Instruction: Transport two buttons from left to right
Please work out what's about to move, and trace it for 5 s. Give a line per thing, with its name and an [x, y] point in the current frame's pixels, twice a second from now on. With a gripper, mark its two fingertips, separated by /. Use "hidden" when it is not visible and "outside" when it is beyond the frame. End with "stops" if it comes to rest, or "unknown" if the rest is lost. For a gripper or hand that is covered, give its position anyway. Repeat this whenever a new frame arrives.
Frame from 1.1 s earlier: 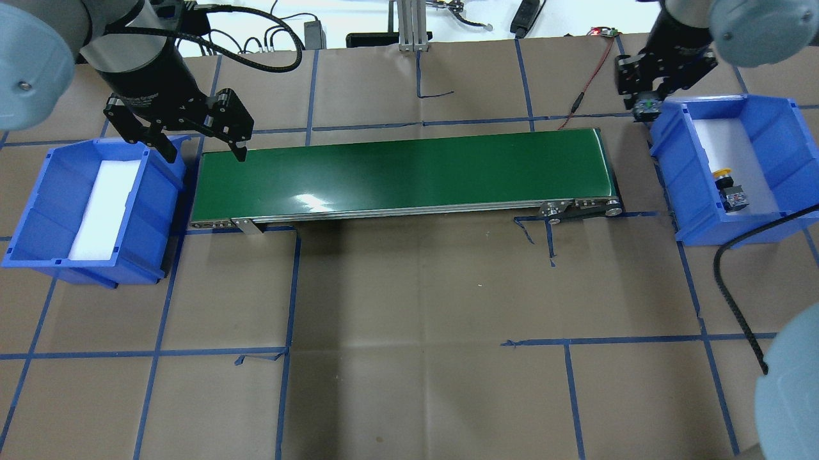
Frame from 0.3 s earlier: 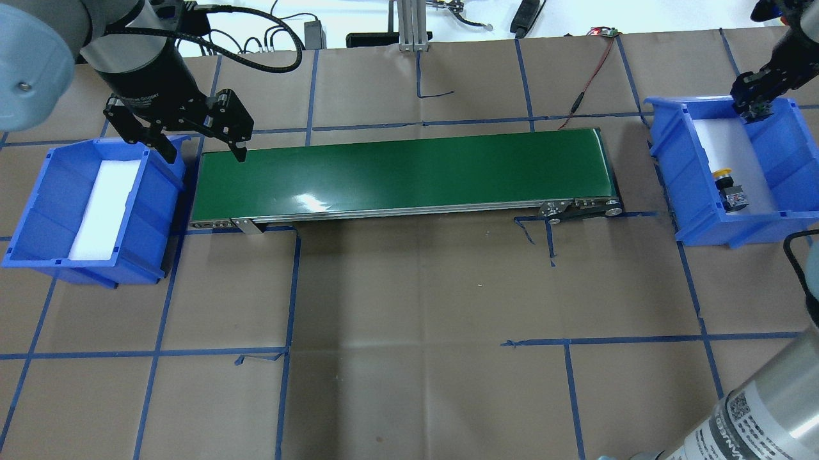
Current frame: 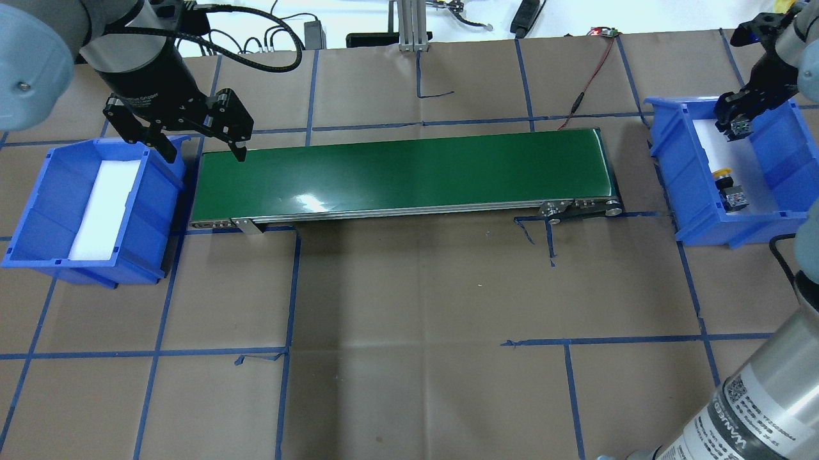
red-capped push button: [735, 124] [722, 141] [715, 144] stops
robot's right gripper: [723, 125]/[743, 120] [709, 144]/[728, 140] [702, 147]/[727, 142] [711, 123]/[755, 115] [750, 53]/[809, 44] [669, 52]/[739, 50] [592, 120]/[665, 127] [581, 144]/[654, 149] [570, 149]/[641, 152] stops

